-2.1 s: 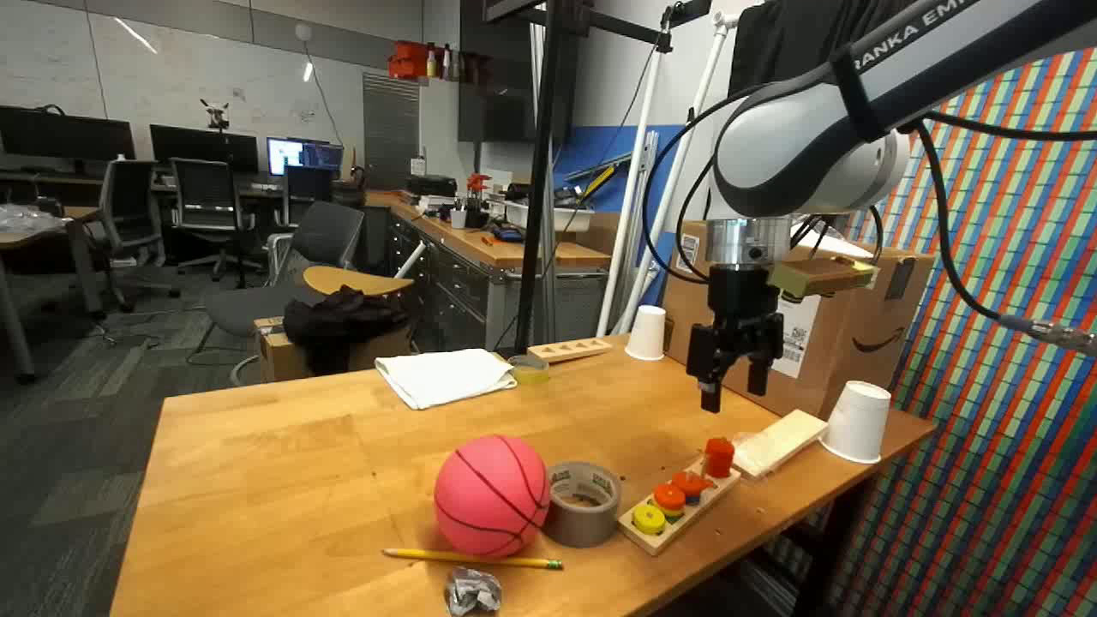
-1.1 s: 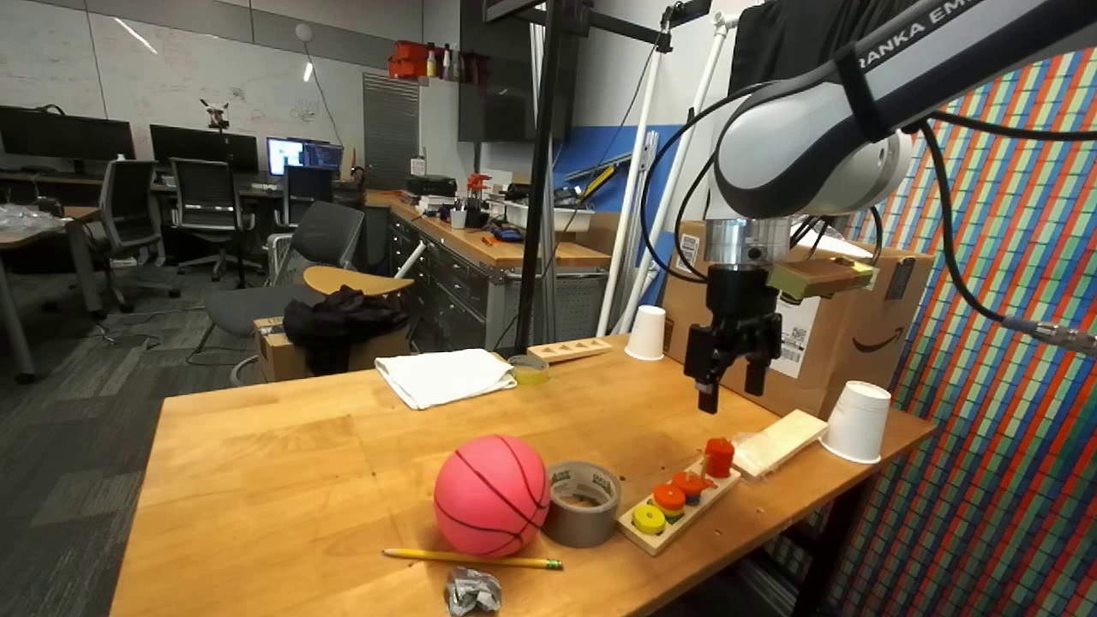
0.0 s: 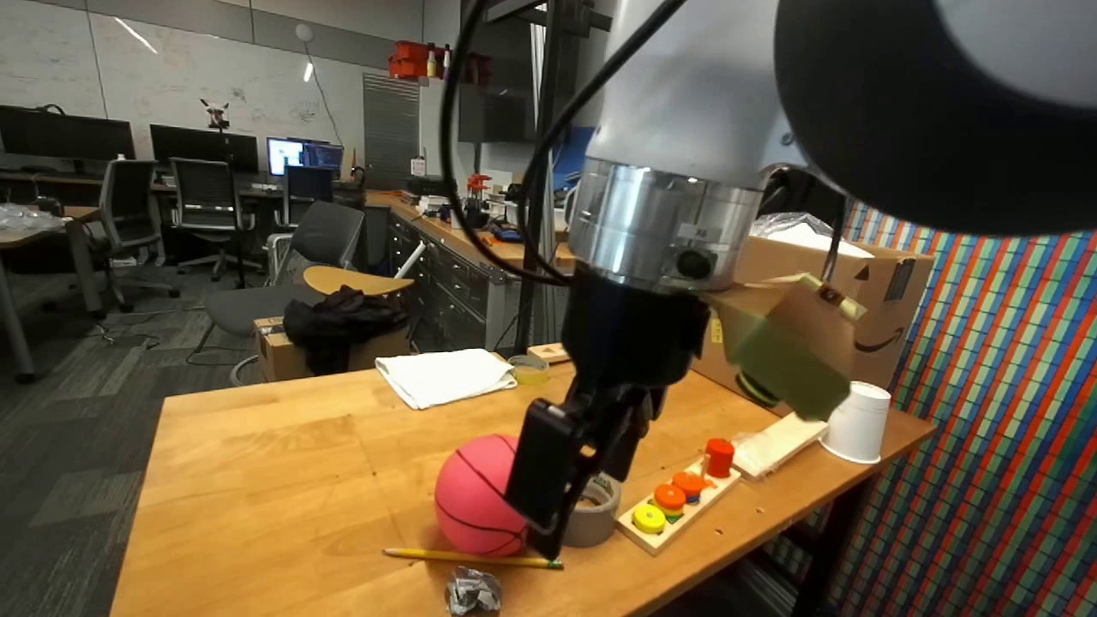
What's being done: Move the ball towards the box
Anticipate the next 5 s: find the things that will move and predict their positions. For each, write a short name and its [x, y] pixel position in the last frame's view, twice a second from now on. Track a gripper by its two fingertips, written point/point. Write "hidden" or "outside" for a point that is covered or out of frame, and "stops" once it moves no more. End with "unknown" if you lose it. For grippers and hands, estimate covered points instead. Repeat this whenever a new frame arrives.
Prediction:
pink toy basketball: [492, 495] [492, 495] [492, 495] [500, 483] [523, 447] [570, 426] [624, 411] [660, 411] [669, 418] stops
grey duct tape roll: [579, 502] [579, 502] [579, 502] [584, 499] [599, 491] stops
gripper: [612, 471]/[548, 540] [477, 535]/outside [430, 561]/outside [443, 549]/outside [521, 415]/[486, 466] [609, 356]/[566, 397] [631, 432]/[577, 479] [617, 447]/[559, 499] [647, 453]/[592, 495] [650, 454]/[599, 494] [624, 436]/[578, 480]

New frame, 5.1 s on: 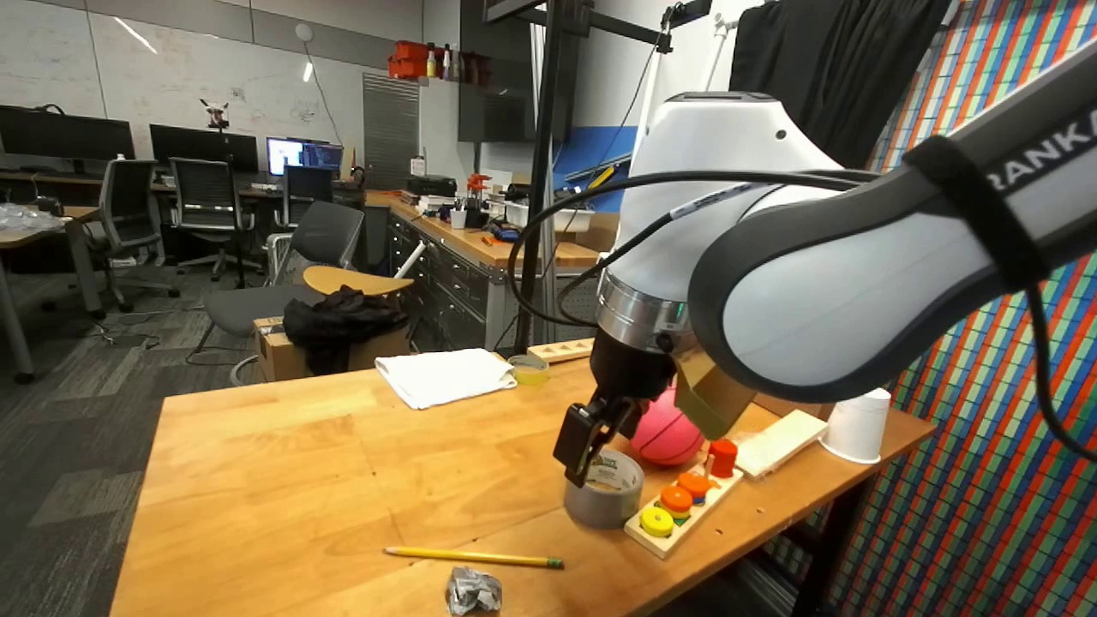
pink toy basketball: [663, 423] [663, 435] [676, 412] [668, 408] [644, 427] [653, 420] [655, 419] [643, 427] [675, 411] [694, 399] [687, 394]
gripper: [621, 433]/[576, 478] [623, 438]/[583, 476] [695, 344]/[662, 380] [723, 358]/[678, 402] [654, 455]/[600, 503] [615, 476]/[567, 524] [624, 437]/[587, 481] [608, 437]/[574, 472] [675, 378]/[646, 407] [741, 290]/[706, 328] [747, 325]/[706, 371]

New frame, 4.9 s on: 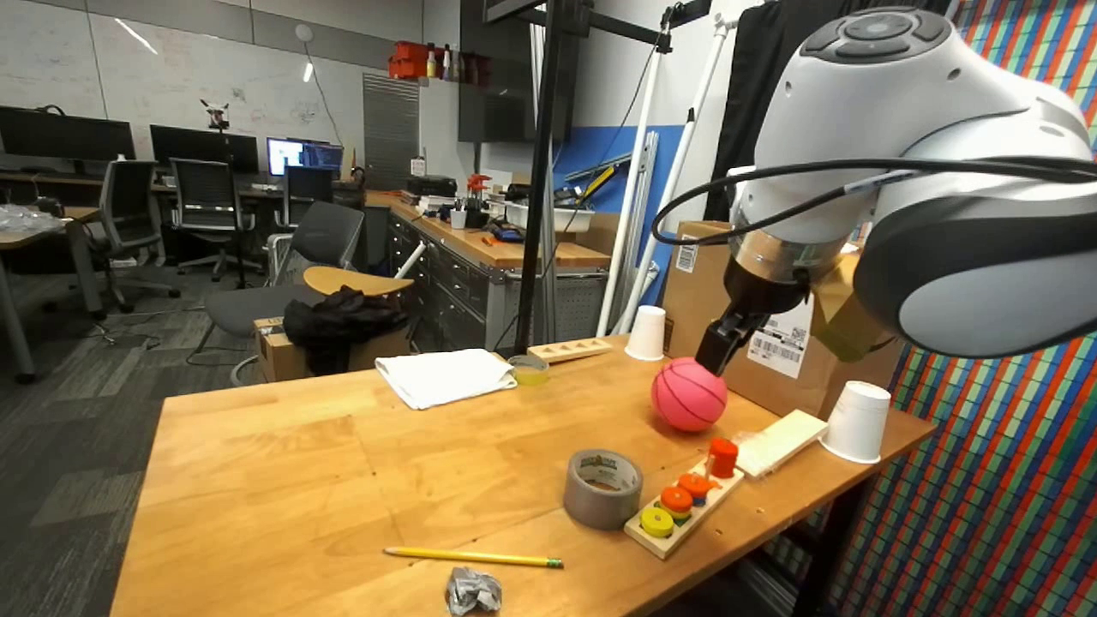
pink toy basketball: [689, 394] [671, 396] [622, 411] [561, 412] [542, 401] [573, 380] [594, 370] [598, 369] [601, 371] [630, 367] [643, 370]
gripper: [754, 321]/[714, 367] [673, 362]/[626, 400] [619, 432]/[573, 475] [592, 457]/[549, 505] [489, 458]/[439, 515] [447, 438]/[397, 488] [476, 397]/[439, 435] [522, 389]/[494, 422] [557, 384]/[534, 413] [626, 331]/[603, 360] [716, 270]/[689, 304]

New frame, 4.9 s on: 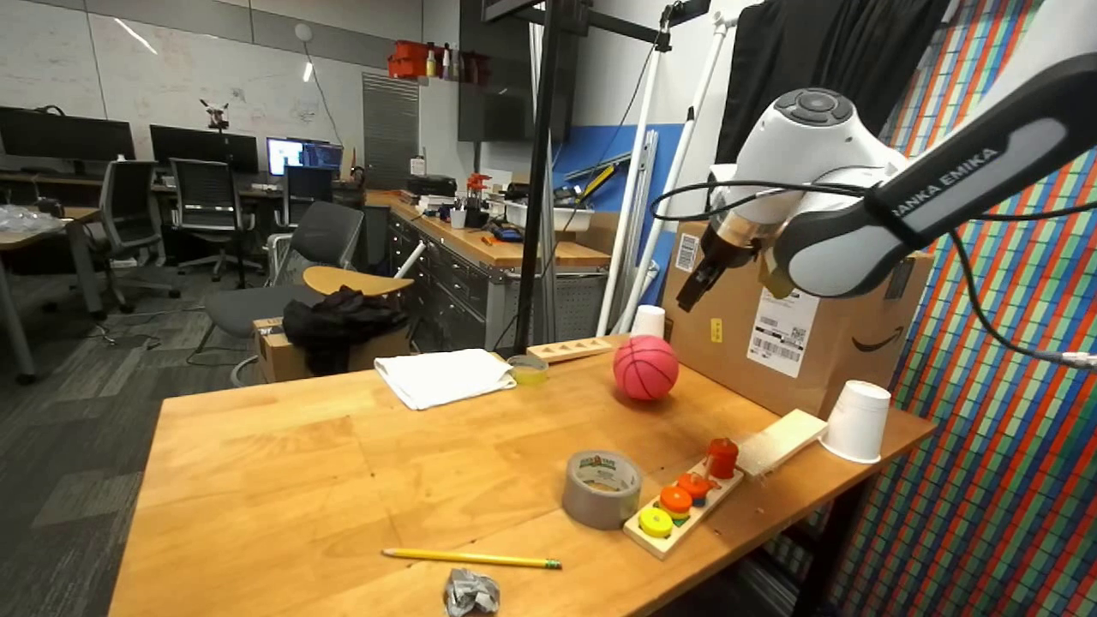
pink toy basketball: [644, 368] [632, 380] [595, 394] [595, 396] [612, 386] [627, 376] [601, 383] [597, 389] [623, 381] [649, 374] [665, 379]
gripper: [711, 275]/[684, 307] [676, 288]/[657, 332] [614, 301]/[614, 362] [541, 330]/[559, 397] [506, 349]/[526, 408] [538, 312]/[557, 360] [566, 334]/[578, 376] [579, 357]/[587, 395] [616, 327]/[630, 363] [668, 291]/[689, 329] [646, 271]/[663, 315]

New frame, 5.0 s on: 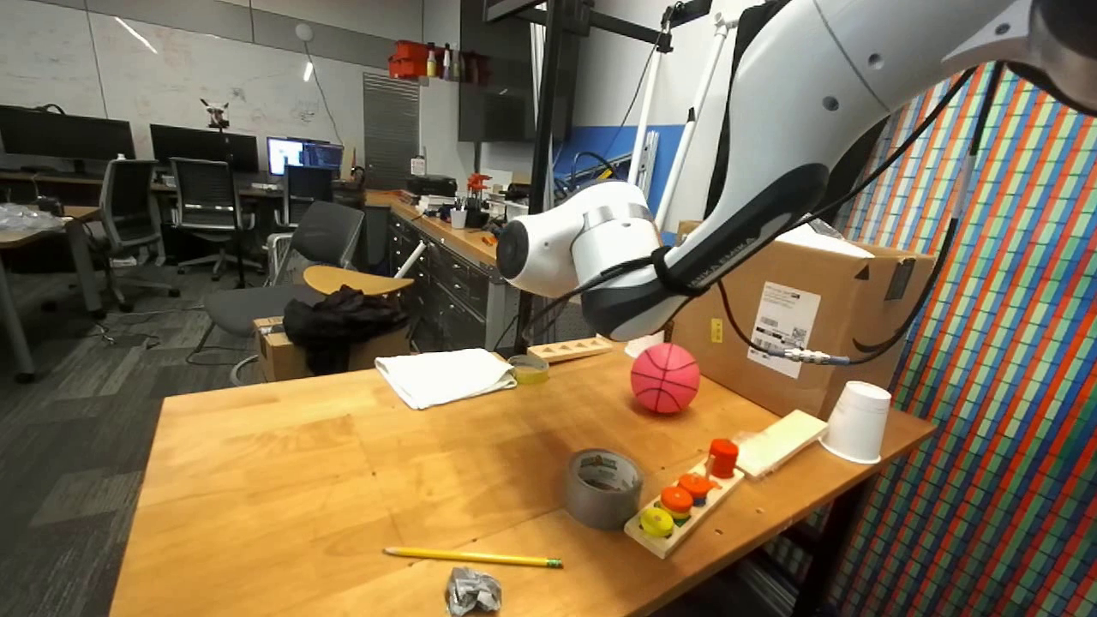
pink toy basketball: [665, 379] [673, 397] [665, 420] [659, 418] [685, 401] [687, 388] [677, 381] [660, 377] [629, 377] [614, 383] [615, 385]
gripper: [646, 271]/[663, 315] [588, 300]/[597, 347] [602, 378]/[609, 418] [625, 408]/[638, 443] [672, 360]/[701, 392] [673, 315]/[705, 349] [643, 331]/[669, 372] [576, 344]/[603, 387] [542, 374]/[574, 412] [505, 358]/[531, 395] [481, 356]/[502, 392]

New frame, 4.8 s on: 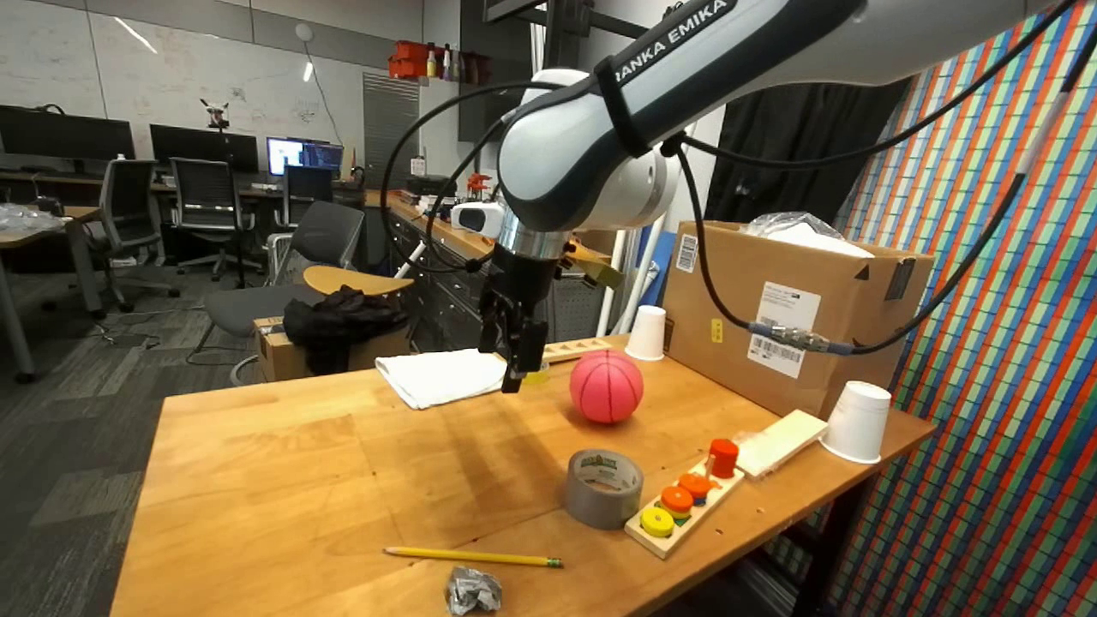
pink toy basketball: [605, 387] [630, 381] [650, 377] [666, 377] [708, 387] [737, 395] [725, 401] [713, 409] [708, 413] [711, 413] [713, 404]
gripper: [486, 353]/[509, 390] [489, 363]/[508, 397] [554, 380]/[568, 409] [640, 348]/[649, 381] [740, 290]/[746, 329] [719, 293]/[726, 337] [687, 353]/[701, 396] [721, 390]/[740, 429] [739, 407]/[756, 437] [725, 411]/[741, 436] [729, 432]/[740, 454]

